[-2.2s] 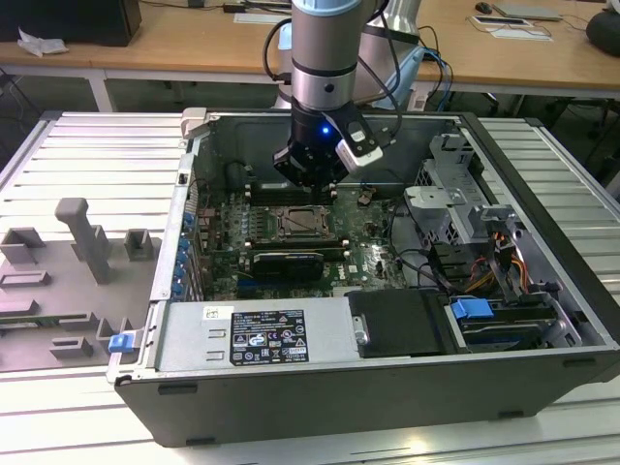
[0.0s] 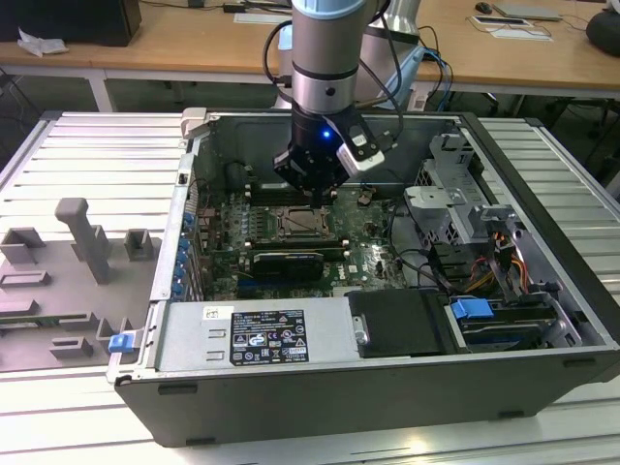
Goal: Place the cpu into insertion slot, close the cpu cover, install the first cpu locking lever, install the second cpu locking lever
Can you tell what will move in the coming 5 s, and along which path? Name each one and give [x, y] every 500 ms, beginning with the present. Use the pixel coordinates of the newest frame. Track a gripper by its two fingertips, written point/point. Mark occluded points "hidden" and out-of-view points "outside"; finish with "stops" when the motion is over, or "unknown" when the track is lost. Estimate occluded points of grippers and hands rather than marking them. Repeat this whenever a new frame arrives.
metal cpu locking lever: [298, 224] [298, 224] [298, 224] [298, 224] [298, 224] [298, 228] [298, 231] [297, 234] stops
gripper: [316, 206]/[315, 206] [316, 207]/[316, 207] [316, 208]/[316, 208] [317, 212]/[316, 212] [318, 220]/[318, 220] [316, 226]/[315, 226] [294, 231]/[294, 231] [290, 238]/[289, 238] [285, 238]/[285, 239] [281, 240]/[280, 240] [279, 240]/[278, 240]

